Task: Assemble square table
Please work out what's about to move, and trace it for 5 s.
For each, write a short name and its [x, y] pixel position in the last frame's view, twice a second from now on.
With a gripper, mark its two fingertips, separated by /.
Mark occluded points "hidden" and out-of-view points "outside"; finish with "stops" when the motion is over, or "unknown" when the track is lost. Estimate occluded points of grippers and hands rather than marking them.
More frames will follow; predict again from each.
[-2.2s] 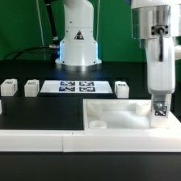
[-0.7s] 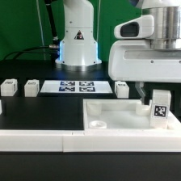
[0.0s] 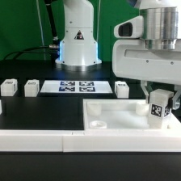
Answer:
gripper: [156, 104]/[171, 107] [161, 105]/[169, 110] [165, 105]/[166, 110] [165, 105]/[165, 110] [168, 99]/[169, 109] [172, 78]/[177, 85] [172, 78]/[177, 86] [172, 78]/[177, 85] [169, 74]/[177, 80] [164, 72]/outside [170, 70]/outside

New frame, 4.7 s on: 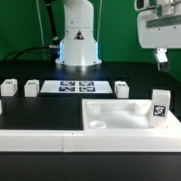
white table leg: [122, 89] [122, 89] [122, 89] [122, 89] [122, 89] [122, 89] [122, 89] [122, 89] [123, 89] [123, 89] [119, 80]
gripper: [167, 71]/outside [168, 71]/outside [143, 78]/[174, 77] [137, 81]/[166, 79] [123, 83]/[148, 81] [118, 83]/[142, 81] [114, 81]/[138, 80] [110, 83]/[133, 84] [114, 88]/[135, 90] [118, 88]/[128, 89] [117, 88]/[127, 90]

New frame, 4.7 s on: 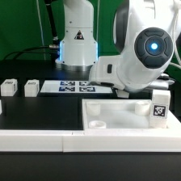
white table leg: [122, 89] [116, 74] [109, 58] [101, 58] [95, 69] [102, 81] [108, 93] [108, 98] [104, 99] [103, 101] [103, 101]
gripper: [118, 88]/[128, 89] [115, 84]/[125, 85] [103, 56]/[114, 57] [99, 57]/[112, 57] [88, 57]/[103, 56] [86, 59]/[102, 60] [99, 84]/[115, 85] [100, 93]/[116, 93] [95, 93]/[112, 94] stops

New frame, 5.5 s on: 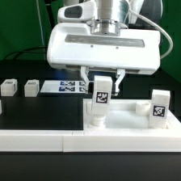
white table leg: [102, 100] [100, 99] [99, 97] [100, 101] [100, 104] [101, 105] [103, 106] stops
gripper: [93, 93]/[110, 94] [92, 93]/[109, 95] [91, 91]/[107, 92] [91, 94]/[107, 95] [92, 98]/[108, 100] [93, 100]/[109, 102] [87, 100]/[115, 102] [83, 99]/[119, 103] [83, 99]/[120, 102] [88, 91]/[126, 92] [81, 96]/[118, 96]

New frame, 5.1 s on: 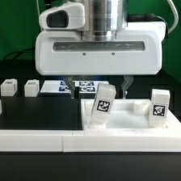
white table leg: [103, 106] [99, 106] [98, 106] [97, 106] [97, 106] [98, 106] [97, 106] stops
gripper: [80, 98]/[117, 97] [84, 100]/[114, 100] [90, 99]/[106, 101] [87, 100]/[98, 105] [88, 98]/[93, 103] [93, 97]/[91, 101] [95, 94]/[95, 103] [97, 92]/[114, 103] [91, 92]/[119, 102] [75, 88]/[110, 90] [74, 89]/[112, 87]

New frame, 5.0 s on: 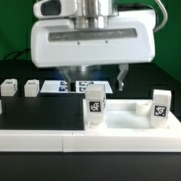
gripper: [74, 89]/[112, 87] [79, 104]/[117, 104] [88, 104]/[106, 105] [85, 103]/[99, 106] [87, 102]/[89, 105] [90, 99]/[92, 105] [91, 98]/[114, 107] [80, 97]/[115, 101] [73, 97]/[108, 99] [82, 99]/[118, 96] [90, 98]/[109, 97]

